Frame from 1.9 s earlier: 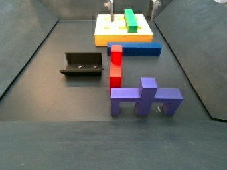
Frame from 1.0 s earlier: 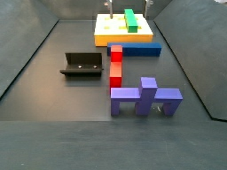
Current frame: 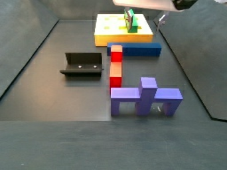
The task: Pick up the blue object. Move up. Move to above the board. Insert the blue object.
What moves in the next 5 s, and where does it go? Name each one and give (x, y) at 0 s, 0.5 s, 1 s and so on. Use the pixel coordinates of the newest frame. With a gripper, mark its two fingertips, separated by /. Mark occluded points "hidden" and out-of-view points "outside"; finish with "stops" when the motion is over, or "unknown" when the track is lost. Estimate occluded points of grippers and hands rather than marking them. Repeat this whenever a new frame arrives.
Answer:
gripper: (130, 28)/(155, 31) (132, 31)/(153, 37) (133, 36)/(150, 44) (132, 40)/(143, 50) (134, 40)/(139, 51) (135, 41)/(139, 52) (134, 45)/(138, 56) (135, 47)/(137, 52) (135, 48)/(136, 53) (135, 47)/(136, 52) (137, 47)/(138, 52)

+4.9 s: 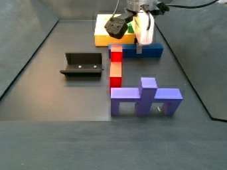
blue rectangular bar: (136, 51) (138, 39) (143, 1) hidden hidden hidden hidden hidden hidden hidden (114, 2)
gripper: (136, 47)/(138, 52) (138, 35)/(140, 39) outside outside outside outside outside outside outside outside outside

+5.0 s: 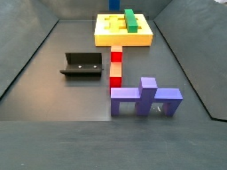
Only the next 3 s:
blue rectangular bar: (114, 2) (113, 13) (112, 19) (113, 20) stops
gripper: outside (107, 10)/(116, 10) (106, 16)/(115, 15) (108, 16)/(116, 16) (109, 17)/(118, 17) (109, 18)/(117, 18) (109, 19)/(117, 18)

